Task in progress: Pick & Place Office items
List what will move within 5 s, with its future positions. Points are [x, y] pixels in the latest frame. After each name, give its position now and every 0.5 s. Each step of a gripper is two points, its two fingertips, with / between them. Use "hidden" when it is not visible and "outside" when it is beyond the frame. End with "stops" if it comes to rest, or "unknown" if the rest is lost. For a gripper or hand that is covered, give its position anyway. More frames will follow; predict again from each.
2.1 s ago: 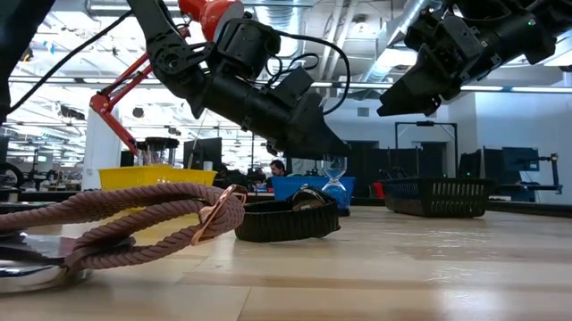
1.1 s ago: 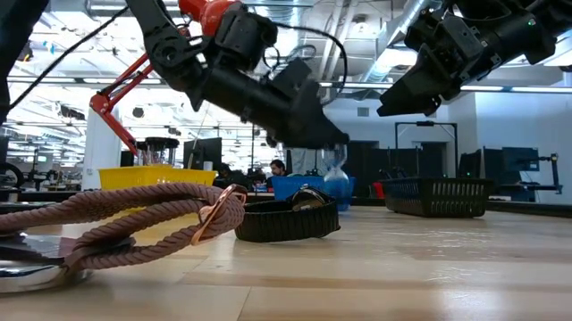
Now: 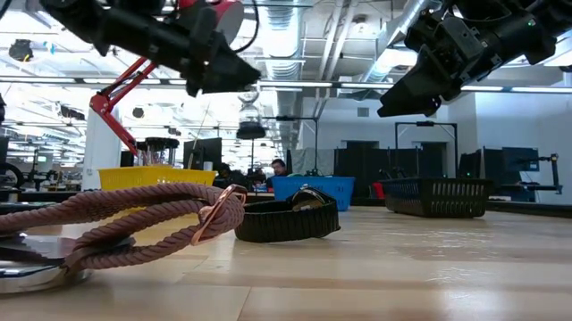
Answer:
glass hourglass with black caps: [249, 108] [223, 122] [212, 136] [203, 143] [195, 144] [186, 144] [187, 157] [189, 166] stops
robot's left gripper: [252, 88]/[259, 78] [227, 103]/[234, 95] [217, 119]/[223, 112] [204, 118]/[210, 111] [196, 122]/[200, 115] [195, 123]/[197, 115] [198, 140]/[204, 135] [198, 143]/[204, 138] [198, 143]/[204, 138] [197, 144]/[205, 137] [199, 122]/[205, 112]

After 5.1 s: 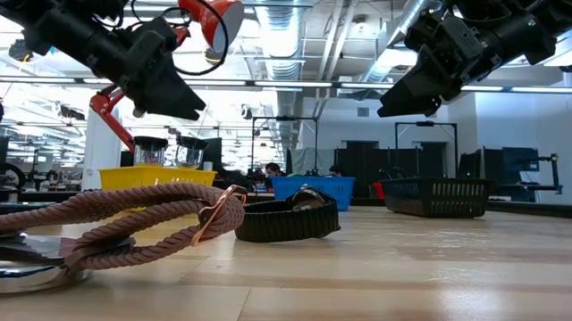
black wristwatch: [288, 217] [288, 217] [288, 217] [288, 217] [288, 217] [288, 217] [288, 217] [288, 217] [288, 217] [286, 217] [277, 215]
robot's left gripper: [200, 117]/[205, 108] [199, 125]/[200, 123] [187, 137]/[187, 137] [183, 136]/[183, 136] [185, 114]/[185, 114] [193, 83]/[193, 83] [197, 72]/[197, 72] stops
robot's right gripper: [380, 101]/[378, 113] [380, 101]/[378, 113] [380, 101]/[378, 113] [380, 101]/[378, 113] [380, 101]/[377, 113] [375, 92]/[373, 105] [359, 79]/[360, 94] [307, 88]/[301, 104] [290, 159]/[278, 170] [262, 220]/[258, 223] [253, 226]/[253, 226]

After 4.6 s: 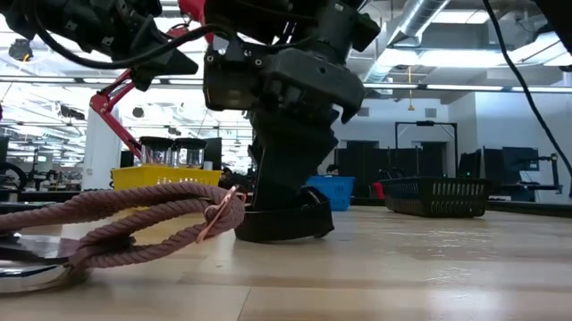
black wristwatch: [285, 217] [274, 214] [291, 163] [305, 170] [318, 176] [329, 184] [325, 193] hidden hidden hidden hidden
robot's right gripper: [258, 224]/[254, 226] [250, 225]/[252, 226] [292, 170]/[292, 170] [318, 124]/[318, 123] [331, 158]/[332, 157] [332, 178]/[334, 177] [325, 178]/[331, 176] [297, 168]/[303, 163] [298, 168]/[299, 161] [294, 181]/[295, 174] [294, 191]/[296, 182]

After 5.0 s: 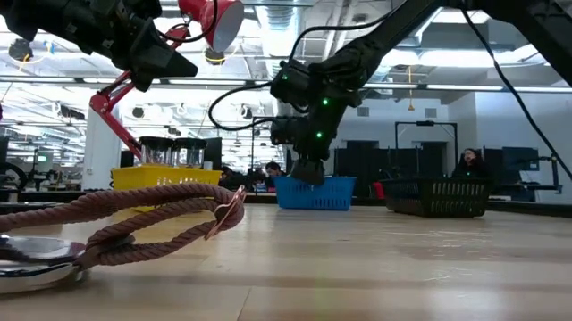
green wristwatch: hidden hidden [309, 163] [319, 165] [330, 170] [333, 175] hidden hidden hidden hidden hidden
robot's left gripper: [197, 72]/[197, 72] [197, 72]/[197, 72] [197, 72]/[197, 72] [197, 72]/[197, 72] [197, 71]/[197, 71] [197, 71]/[197, 71] [197, 72]/[197, 72] [197, 72]/[197, 72] [197, 71]/[197, 71] [199, 67]/[199, 67] [188, 40]/[188, 40]
robot's right gripper: [294, 191]/[296, 182] [290, 186]/[291, 183] [293, 166]/[293, 166] [313, 157]/[313, 157] [328, 176]/[328, 176] [327, 178]/[329, 177] [328, 177]/[333, 175] [339, 154]/[338, 154] [344, 130]/[340, 132] [302, 76]/[300, 87] [372, 73]/[357, 83]

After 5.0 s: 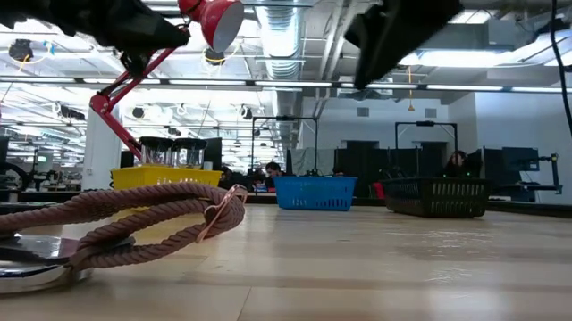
black rectangular clock: hidden hidden hidden hidden hidden hidden hidden hidden hidden [165, 124] [224, 87]
robot's left gripper: [188, 40]/[188, 40] outside [210, 6]/[210, 2] [149, 94]/[135, 75] [70, 169]/[51, 158] [34, 212]/[5, 207] [38, 217]/[1, 213] [26, 223]/outside [47, 214]/[39, 213] [180, 126]/[175, 121] [235, 97]/[233, 93]
robot's right gripper: [372, 73]/[357, 83] [366, 54]/[357, 63] [332, 79]/[330, 88] [306, 77]/[306, 86] [278, 95]/[282, 105] [280, 104]/[285, 114] [282, 109]/[287, 118] [283, 111]/[287, 119] [283, 111]/[287, 119] [284, 86]/[283, 103] [239, 84]/[245, 104]

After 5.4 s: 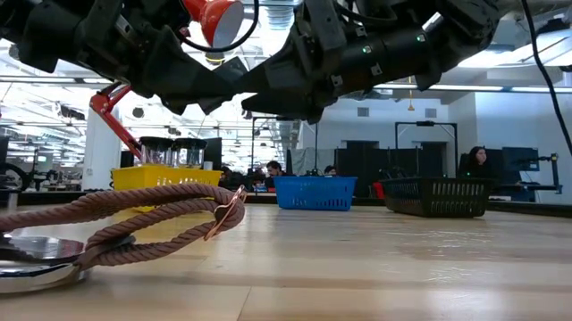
black rectangular clock: [223, 86] [221, 86] [222, 87] [223, 87] [223, 89] [244, 109] [280, 141] [400, 137] [427, 152] [432, 172] [435, 188]
robot's right gripper: [235, 82]/[241, 102] [232, 80]/[240, 99] [225, 66]/[231, 81] [227, 71]/[231, 79] [228, 72]/[230, 78] [233, 90]/[235, 96] [280, 126]/[281, 129] [395, 123]/[397, 123] [436, 163]/[440, 161] [433, 189]/[439, 184] [427, 189]/[437, 180]

